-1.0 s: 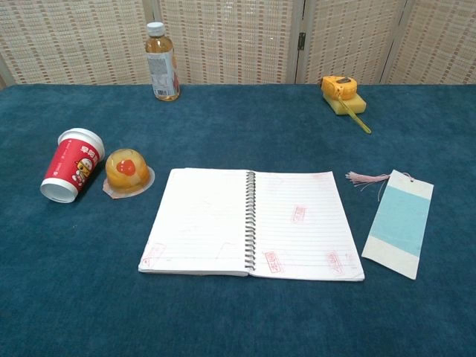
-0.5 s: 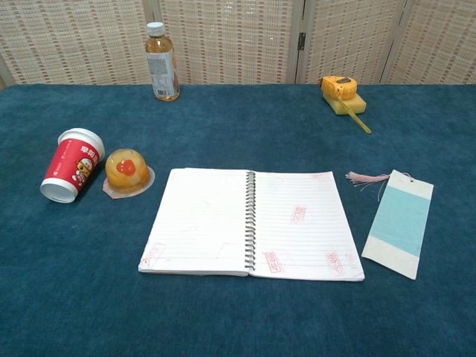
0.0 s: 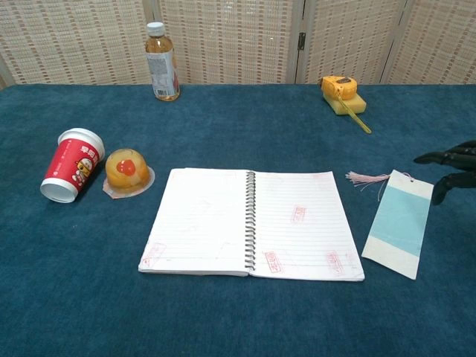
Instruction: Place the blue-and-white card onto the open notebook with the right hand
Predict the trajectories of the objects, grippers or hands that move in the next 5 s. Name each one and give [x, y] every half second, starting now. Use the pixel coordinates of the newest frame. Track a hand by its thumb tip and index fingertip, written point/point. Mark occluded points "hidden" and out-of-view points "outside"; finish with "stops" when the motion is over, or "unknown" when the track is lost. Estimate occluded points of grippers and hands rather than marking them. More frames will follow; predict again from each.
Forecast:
blue-and-white card with tassel: [400, 222] [400, 222] [400, 222] [402, 223] [400, 216] [376, 186] [300, 186] [289, 219] [263, 206] stops
right robot hand: [475, 247]/[435, 203] [435, 257]/[378, 215] [425, 259]/[373, 222] [422, 259]/[374, 224] [415, 251]/[374, 218] [395, 219]/[353, 186] [324, 203]/[279, 181] [312, 232]/[266, 216] [312, 238]/[266, 216] [316, 217]/[261, 172] [312, 180]/[280, 139]

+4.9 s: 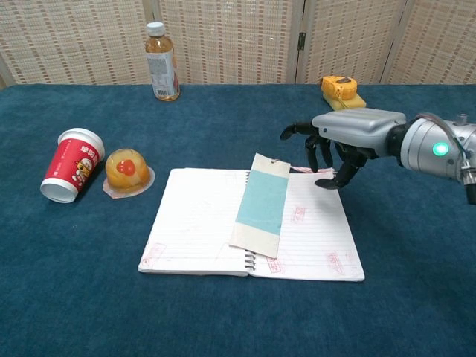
blue-and-white card with tassel: [263, 205] [263, 205] [263, 205] [264, 210] [271, 221] [274, 225] [274, 225] [274, 225] [274, 225] [277, 225] [280, 226]
right robot hand: [316, 182]/[282, 138] [294, 172]/[273, 143] [288, 171]/[271, 151] [281, 180]/[262, 158] [277, 189]/[256, 167] [280, 192]/[254, 167] [284, 209]/[251, 181] [276, 228]/[241, 201] [273, 226]/[241, 201] [279, 222]/[249, 198] [286, 215]/[254, 189]

